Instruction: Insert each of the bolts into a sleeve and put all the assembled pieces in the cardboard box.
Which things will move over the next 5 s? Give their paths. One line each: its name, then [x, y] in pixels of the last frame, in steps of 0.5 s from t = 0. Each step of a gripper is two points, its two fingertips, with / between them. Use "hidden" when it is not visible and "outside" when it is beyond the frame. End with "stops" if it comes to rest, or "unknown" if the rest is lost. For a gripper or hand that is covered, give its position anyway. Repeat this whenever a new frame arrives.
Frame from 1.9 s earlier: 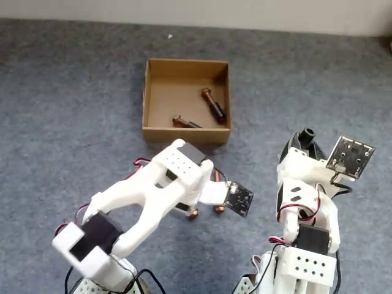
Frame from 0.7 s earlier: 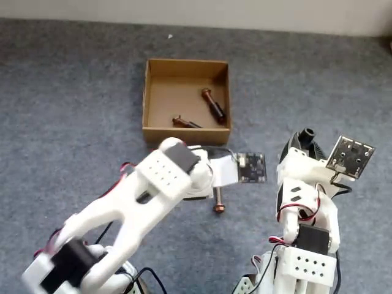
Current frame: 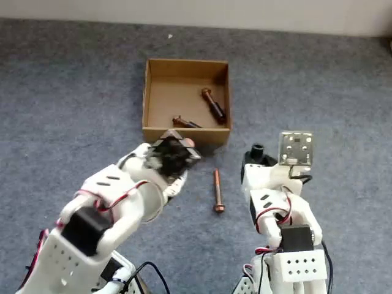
copper bolt: [185, 151] [164, 129] [197, 138] [201, 136] [206, 134] [208, 132] [206, 135] [198, 139] [195, 139] [201, 130] [226, 156]
black sleeve: [257, 153] [216, 163] [203, 170] [208, 166] [212, 161] [216, 158] [217, 161] [212, 166] [210, 166] [218, 160] [236, 174]
left gripper: [181, 146]/[189, 149] [158, 126]/[171, 128] [189, 132]/[203, 136] [193, 137]/[208, 142] [197, 141]/[213, 147] [196, 142]/[212, 149] [173, 128]/[187, 133] [157, 106]/[165, 108] [157, 100]/[162, 101] [159, 105]/[164, 106] [157, 100]/[162, 101]
right gripper: [247, 153]/[265, 155] [208, 168]/[224, 160] [195, 179]/[207, 165] [200, 174]/[213, 160] [205, 169]/[218, 156] [209, 165]/[223, 153] [208, 165]/[224, 156] [203, 168]/[219, 160] [202, 168]/[218, 160] [208, 161]/[226, 154] [223, 173]/[245, 163]

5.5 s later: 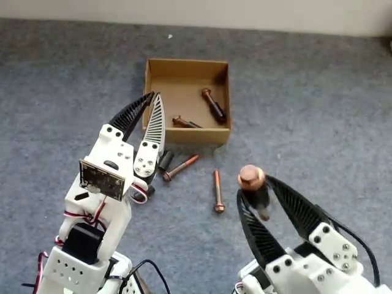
copper bolt: [256, 191] [236, 151] [219, 125] [207, 101] hidden hidden [209, 120] [209, 120] hidden hidden hidden
black sleeve: [257, 194] [235, 146] [217, 121] [205, 98] hidden hidden [209, 121] [209, 121] hidden hidden hidden
left gripper: [154, 92]/[159, 93] [146, 105]/[152, 107] [101, 130]/[107, 131] [97, 150]/[105, 149] [99, 153]/[107, 152] [83, 154]/[89, 153] [78, 155]/[84, 154] [76, 156]/[82, 155] [76, 156]/[83, 155] [78, 157]/[84, 155] [100, 158]/[108, 159]
right gripper: [240, 190]/[266, 176] [223, 148]/[243, 137] [210, 126]/[225, 118] [199, 104]/[212, 97] [200, 112]/[214, 107] [187, 127]/[204, 122] [165, 152]/[182, 152] [159, 159]/[173, 162] [175, 148]/[188, 150] [194, 133]/[209, 134] [226, 127]/[241, 130]

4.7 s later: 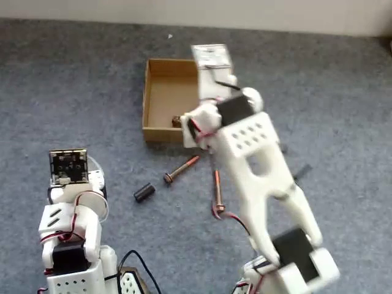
copper bolt: [218, 192] [218, 192] [218, 192] [218, 192] [218, 192] [216, 192] [199, 185] [159, 157] [121, 157] [116, 168] [115, 172]
left gripper: [78, 157]/[85, 156] [115, 159]/[124, 161] [151, 162]/[164, 167] [186, 176]/[200, 185] [206, 184]/[224, 193] [211, 188]/[221, 190] [196, 180]/[203, 181] [150, 155]/[154, 151] [110, 160]/[111, 154] [105, 172]/[112, 160] [103, 181]/[138, 154]
right gripper: [202, 127]/[217, 127] [242, 127]/[257, 132] [281, 126]/[296, 136] [289, 126]/[304, 137] stops

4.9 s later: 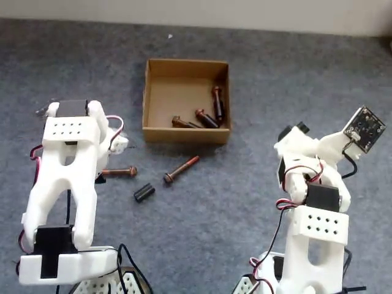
copper bolt: [115, 172] [115, 172] [115, 172] [115, 172] [116, 172] [118, 171] hidden hidden [146, 137] [153, 139] [160, 141]
black sleeve: [300, 131] [300, 131] [300, 131] [300, 131] [300, 131] [300, 131] [294, 131] [269, 133] [246, 142] [224, 147] [201, 153]
left gripper: [105, 181]/[134, 147] [97, 175]/[139, 176] [97, 168]/[127, 184] [110, 167]/[125, 181] [121, 166]/[124, 178] [123, 165]/[125, 172] [120, 153]/[125, 158] [134, 140]/[142, 144] [141, 132]/[154, 134] [146, 133]/[159, 135] [150, 135]/[165, 136]
right gripper: [289, 126]/[304, 137] [289, 126]/[304, 137] [289, 126]/[304, 137] [289, 126]/[304, 137] [289, 126]/[304, 137] [289, 126]/[304, 137] [284, 127]/[299, 137] [259, 131]/[274, 139] [236, 142]/[253, 146] [215, 149]/[231, 148] [193, 157]/[209, 150]

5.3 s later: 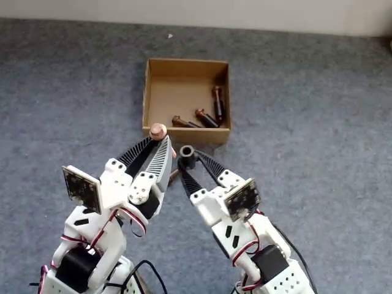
copper bolt: [164, 142] [170, 142] [176, 142] [173, 138] [166, 134] [168, 137] [181, 151] [191, 159] [199, 165] [200, 150] [198, 127]
black sleeve: [188, 157] [189, 158] [189, 160] [188, 159] [187, 156] [187, 155] [187, 157] [189, 157] [198, 164] [198, 148] [196, 125]
left gripper: [153, 135]/[168, 136] [158, 136]/[173, 136] [162, 136]/[179, 136] [158, 134]/[175, 132] [150, 130]/[167, 127] [153, 133]/[170, 131] [167, 145]/[183, 145] [173, 154]/[214, 176] [104, 145]/[123, 144] [92, 153]/[104, 152] [85, 158]/[93, 157]
right gripper: [179, 161]/[195, 151] [180, 163]/[195, 152] [180, 166]/[195, 152] [180, 164]/[194, 151] [179, 160]/[194, 149] [179, 161]/[193, 149] [180, 164]/[192, 149] [181, 159]/[197, 148] [189, 167]/[205, 157] [189, 152]/[206, 142] [188, 129]/[204, 120]

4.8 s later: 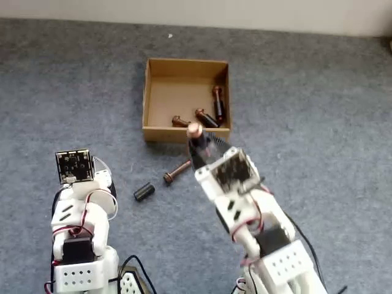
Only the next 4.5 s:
copper bolt: [201, 142] [195, 106] [195, 113] [196, 116] stops
black sleeve: [198, 139] [192, 103] hidden [191, 112] stops
left gripper: [85, 158]/[93, 157] [85, 158]/[93, 157] [85, 158]/[93, 157] [73, 162]/[81, 160] [42, 170]/[49, 168] [42, 170]/[49, 168] [39, 172]/[47, 169] stops
right gripper: [189, 143]/[208, 134] [185, 107]/[200, 100] [184, 114]/[199, 107] [184, 119]/[206, 109] [160, 183]/[171, 170] [140, 198]/[151, 181] [140, 200]/[149, 184] [140, 200]/[147, 185] [141, 200]/[146, 186] [144, 200]/[147, 187]

